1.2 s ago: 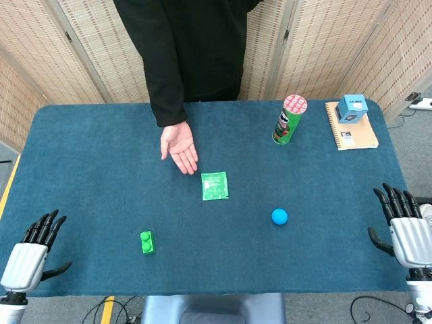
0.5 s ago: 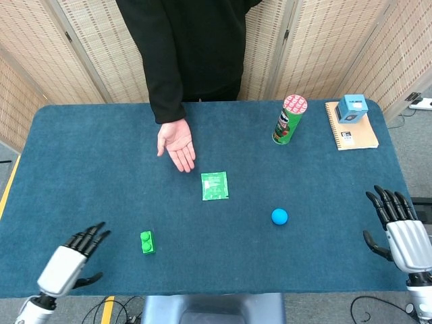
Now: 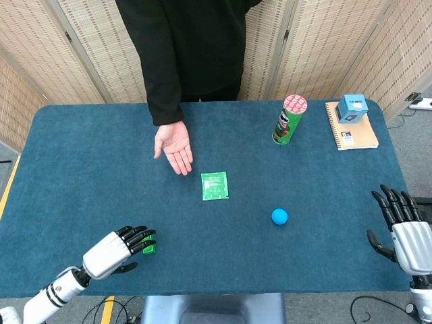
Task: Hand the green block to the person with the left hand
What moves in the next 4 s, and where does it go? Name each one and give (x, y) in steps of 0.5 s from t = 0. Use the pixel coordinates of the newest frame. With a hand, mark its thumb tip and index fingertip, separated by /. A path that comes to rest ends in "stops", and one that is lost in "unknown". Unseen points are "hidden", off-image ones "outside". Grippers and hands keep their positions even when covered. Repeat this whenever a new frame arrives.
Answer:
green block: (147, 242) (147, 242) (146, 248) (143, 226) (157, 174) (177, 156) (180, 152) (171, 154) (161, 158)
left robot hand: (137, 264)/(155, 242) (142, 251)/(160, 234) (143, 257)/(156, 243) (146, 236)/(151, 219) (168, 181)/(164, 165) (184, 169)/(187, 142) (179, 185)/(191, 139) (139, 214)/(146, 165) (95, 238)/(95, 192)
right robot hand: (369, 231)/(373, 192) (377, 225)/(385, 186) (377, 225)/(385, 186) (377, 227)/(384, 187) (380, 225)/(387, 185) (381, 224)/(388, 183) (375, 226)/(379, 186) (367, 230)/(369, 190) (365, 231)/(366, 192)
person's hand: (155, 157)/(178, 173) (155, 160)/(179, 176) (154, 161)/(177, 178) (148, 163)/(170, 180) (149, 165)/(169, 185) (155, 163)/(175, 181) (155, 158)/(176, 174) (149, 155)/(169, 171) (148, 155)/(163, 166)

